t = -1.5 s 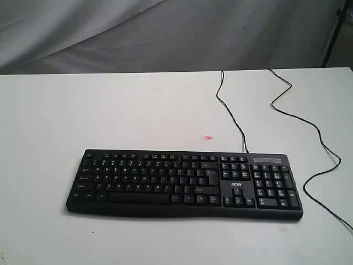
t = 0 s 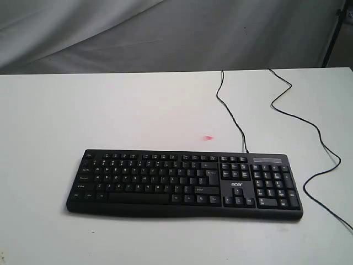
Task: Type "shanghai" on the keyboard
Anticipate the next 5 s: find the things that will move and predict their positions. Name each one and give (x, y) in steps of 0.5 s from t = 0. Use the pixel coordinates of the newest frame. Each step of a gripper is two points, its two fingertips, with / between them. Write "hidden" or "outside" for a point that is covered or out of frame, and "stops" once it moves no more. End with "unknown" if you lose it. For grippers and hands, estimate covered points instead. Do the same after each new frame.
robot's right gripper: outside outside outside outside outside (218, 2)/(218, 2) (166, 98)/(166, 98) (132, 139)/(132, 139) (97, 164)/(97, 164) (86, 160)/(86, 160) (94, 168)/(94, 168)

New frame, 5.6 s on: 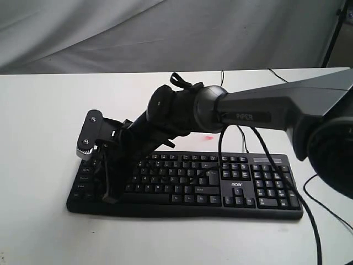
robot's right gripper: (98, 177)/(98, 177) (101, 177)/(101, 177) (101, 177)/(101, 177) (102, 180)/(102, 180) (103, 179)/(103, 179) (103, 177)/(103, 177) (99, 172)/(99, 172) (121, 166)/(121, 166) (138, 171)/(138, 171) (139, 175)/(139, 175) (139, 176)/(139, 176)

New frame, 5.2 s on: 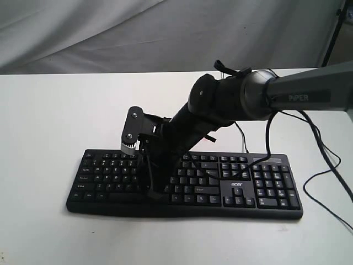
robot's right gripper: (139, 176)/(139, 176) (139, 176)/(139, 176) (140, 177)/(140, 177) (140, 181)/(140, 181) (140, 183)/(140, 183) (139, 176)/(139, 176) (123, 176)/(123, 176) (103, 167)/(103, 167) (80, 178)/(80, 178) (86, 172)/(86, 172) (90, 172)/(90, 172)

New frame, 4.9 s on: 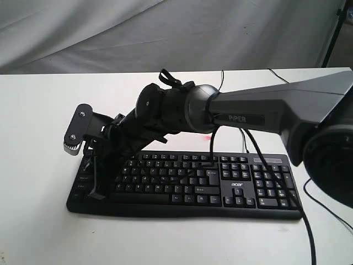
robot's right gripper: (90, 171)/(90, 171) (90, 178)/(90, 178) (93, 176)/(93, 176) (94, 178)/(94, 178) (91, 172)/(91, 172) (90, 170)/(90, 170) (105, 170)/(105, 170) (129, 174)/(129, 174) (142, 179)/(142, 179) (143, 184)/(143, 184) (142, 188)/(142, 188)

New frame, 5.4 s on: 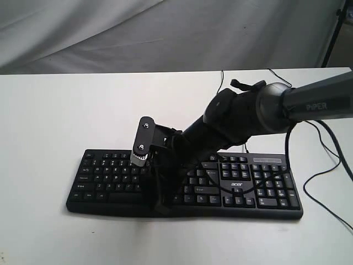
robot's right gripper: (143, 187)/(143, 187) (142, 181)/(142, 181) (142, 179)/(142, 179) (136, 177)/(136, 177) (133, 176)/(133, 176) (129, 176)/(129, 176) (130, 178)/(130, 178) (130, 178)/(130, 178) (131, 179)/(131, 179) (128, 172)/(128, 172) (133, 170)/(133, 170)

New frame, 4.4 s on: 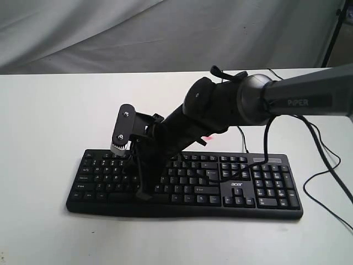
robot's right gripper: (128, 172)/(128, 172) (129, 171)/(129, 171) (140, 173)/(140, 173) (140, 176)/(140, 176) (140, 176)/(140, 176) (140, 178)/(140, 178) (140, 178)/(140, 178) (140, 179)/(140, 179) (137, 173)/(137, 173) (132, 171)/(132, 171) (113, 170)/(113, 170)

